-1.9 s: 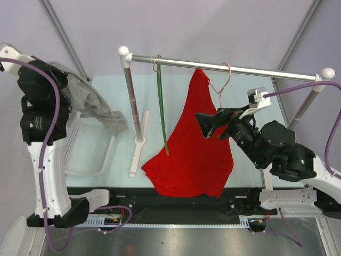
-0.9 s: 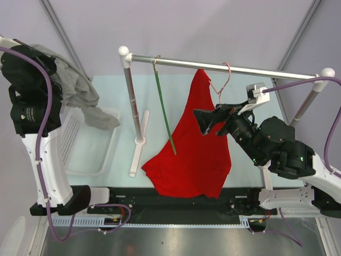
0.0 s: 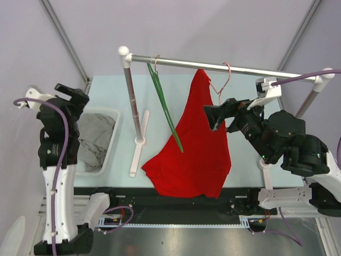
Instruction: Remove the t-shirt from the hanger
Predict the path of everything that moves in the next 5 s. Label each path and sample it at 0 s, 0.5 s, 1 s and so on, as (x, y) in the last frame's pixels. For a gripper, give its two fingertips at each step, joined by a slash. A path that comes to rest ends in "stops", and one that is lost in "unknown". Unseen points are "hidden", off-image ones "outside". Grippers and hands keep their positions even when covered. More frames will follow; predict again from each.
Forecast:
red t-shirt: (192, 148) (190, 148) (187, 148) (186, 147) (187, 147) (192, 147) (200, 160) (191, 165) (188, 162) (191, 162) (198, 161)
pink wire hanger: (217, 108) (214, 108) (211, 108) (206, 106) (202, 102) (207, 103) (216, 126) (207, 136) (212, 134) (218, 133) (226, 130)
green plastic hanger: (164, 102) (165, 101) (165, 100) (165, 100) (165, 99) (165, 98) (165, 98) (156, 91) (165, 100) (158, 95) (160, 95)
robot's left gripper: (69, 106)/(81, 90) (113, 120)/(129, 118) (147, 138)/(155, 145) (160, 152)/(161, 168) (165, 152)/(163, 171) (177, 162)/(173, 182) (180, 151)/(183, 170) (170, 140)/(182, 151) (188, 145)/(198, 159) (197, 149)/(209, 161) (205, 157)/(206, 159)
robot's right gripper: (206, 106)/(229, 102) (206, 102)/(226, 99) (209, 104)/(217, 102) (198, 104)/(201, 104) (201, 96)/(201, 96) (205, 95)/(205, 95) (225, 115)/(225, 115) (201, 123)/(201, 123) (217, 114)/(217, 114) (221, 118)/(221, 118) (223, 121)/(223, 121)

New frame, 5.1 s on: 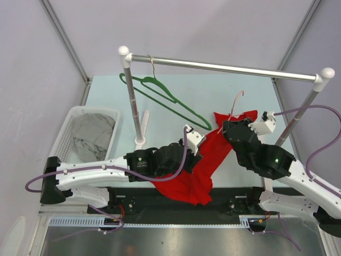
red t-shirt: (200, 161) (199, 163) (198, 162) (199, 161) (199, 161) (196, 162) (192, 161) (191, 160) (191, 160) (193, 160) (195, 160)
pink wire hanger: (229, 129) (228, 129) (226, 128) (224, 128) (226, 128) (228, 130) (231, 132) (233, 133) (232, 134) (227, 138) (219, 139)
green plastic hanger: (162, 96) (155, 94) (157, 94) (157, 95) (160, 95) (158, 95) (158, 95) (156, 94) (158, 96) stops
robot's left gripper: (202, 156)/(202, 156) (198, 156)/(198, 156) (198, 156)/(198, 156) (186, 156)/(194, 164) (186, 167)/(190, 170) (179, 160)/(179, 160) (164, 155)/(164, 155) (158, 153)/(158, 153) (156, 152)/(156, 152) (169, 151)/(169, 151) (174, 152)/(174, 152)
robot's right gripper: (226, 122)/(226, 122) (224, 122)/(226, 125) (217, 122)/(217, 122) (217, 123)/(217, 123) (220, 122)/(220, 122) (221, 123)/(221, 123) (228, 126)/(228, 126) (232, 126)/(232, 126) (234, 127)/(234, 127) (225, 130)/(225, 130) (214, 131)/(214, 131)

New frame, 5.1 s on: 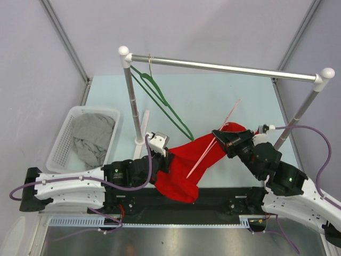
red t-shirt: (195, 161) (191, 165) (191, 166) (192, 165) (193, 164) (192, 165) (190, 165) (189, 165) (187, 165) (185, 165) (185, 165)
pink wire hanger: (218, 139) (216, 137) (212, 133) (197, 120) (184, 111) (177, 105) (171, 101) (168, 101) (167, 101) (170, 100) (170, 101)
robot's left gripper: (174, 152)/(174, 152) (175, 153)/(175, 153) (175, 153)/(175, 153) (173, 152)/(173, 152) (168, 152)/(168, 152) (166, 152)/(166, 152) (164, 153)/(164, 153) (162, 153)/(162, 153) (160, 155)/(160, 155) (152, 155)/(152, 155) (152, 155)/(152, 155)
robot's right gripper: (213, 131)/(213, 131) (215, 128)/(215, 128) (209, 126)/(209, 126) (188, 119)/(188, 119) (178, 110)/(178, 110) (167, 103)/(167, 103) (165, 95)/(165, 95) (163, 93)/(163, 93) (158, 93)/(161, 94) (171, 103)/(182, 109) (200, 138)/(214, 144)

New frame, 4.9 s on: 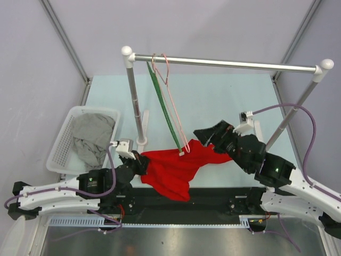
red t-shirt: (184, 165) (187, 165) (188, 165) (186, 169) (187, 170) (190, 169) (191, 169) (187, 171) (188, 171) (188, 171) (178, 171)
pink wire hanger: (170, 102) (171, 99) (171, 98) (170, 100) (169, 102) (168, 102) (165, 101) (164, 99) stops
green plastic hanger: (163, 102) (164, 99) (161, 97) (162, 99) (160, 102) (158, 103) (156, 100) stops
robot's left gripper: (150, 155)/(150, 155) (155, 160)/(165, 160) (156, 177)/(173, 176) (165, 173)/(180, 172) (172, 172)/(185, 174) (177, 169)/(192, 170) (180, 169)/(193, 171) (183, 167)/(196, 169) (186, 166)/(198, 167) (192, 165)/(192, 165) (170, 167)/(170, 167)
robot's right gripper: (195, 131)/(208, 136) (209, 143)/(221, 153) (207, 150)/(216, 157) (194, 160)/(199, 163) (187, 153)/(195, 160) (213, 148)/(222, 157) (214, 159)/(214, 159) (194, 165)/(194, 165) (195, 167)/(195, 167) (197, 168)/(197, 168) (203, 165)/(209, 168)

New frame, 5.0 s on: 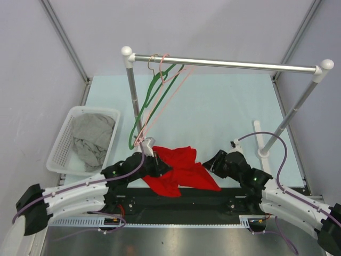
red t-shirt: (178, 171) (167, 167) (157, 161) (138, 154) (116, 142) (92, 116) (78, 120) (89, 140) (89, 144) stops
robot's left gripper: (170, 167)/(170, 167) (153, 161)/(153, 161) (145, 156)/(145, 156) (121, 142)/(121, 142) (99, 126)/(99, 126) (73, 97)/(73, 97) (62, 106)/(62, 106) (73, 136)/(73, 136) (80, 154)/(87, 139) (78, 135)/(88, 118) (126, 141)/(137, 135)
robot's right gripper: (203, 165)/(209, 168) (205, 166)/(211, 169) (206, 166)/(212, 169) (207, 164)/(213, 167) (208, 162)/(214, 165) (209, 162)/(215, 165) (206, 160)/(212, 163) stops

